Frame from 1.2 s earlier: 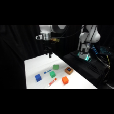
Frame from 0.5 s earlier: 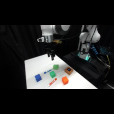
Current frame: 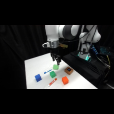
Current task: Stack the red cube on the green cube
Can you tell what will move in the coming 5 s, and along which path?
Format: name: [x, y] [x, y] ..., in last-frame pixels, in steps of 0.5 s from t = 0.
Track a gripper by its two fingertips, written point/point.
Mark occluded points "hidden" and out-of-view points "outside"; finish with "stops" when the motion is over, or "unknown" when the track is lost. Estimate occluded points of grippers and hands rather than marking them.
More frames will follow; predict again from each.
red cube: [65, 80] [65, 80] [65, 80] [65, 80] [65, 80] [65, 80] [65, 80] [65, 81] [64, 80] [63, 77] [57, 72]
black two-finger gripper: [54, 61]/[58, 65] [58, 65]/[63, 70] [60, 71]/[65, 76] [61, 74]/[66, 80] [63, 75]/[68, 82] [63, 76]/[68, 83] [63, 77]/[68, 84] [64, 78]/[67, 83] [63, 78]/[66, 82] [63, 75]/[65, 79] [57, 70]/[59, 74]

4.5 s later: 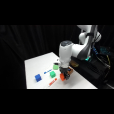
red cube: [63, 77] [57, 72] [53, 69] [52, 68] [52, 69] [52, 70] [52, 71] stops
black two-finger gripper: [63, 75]/[65, 79] [56, 70]/[58, 74] [53, 67]/[55, 70] [52, 67]/[54, 70] [52, 67]/[54, 71] [52, 68]/[54, 72] [52, 69]/[54, 73] [52, 70]/[54, 74] [51, 69]/[54, 72] [50, 66]/[53, 71] [49, 62]/[52, 67]

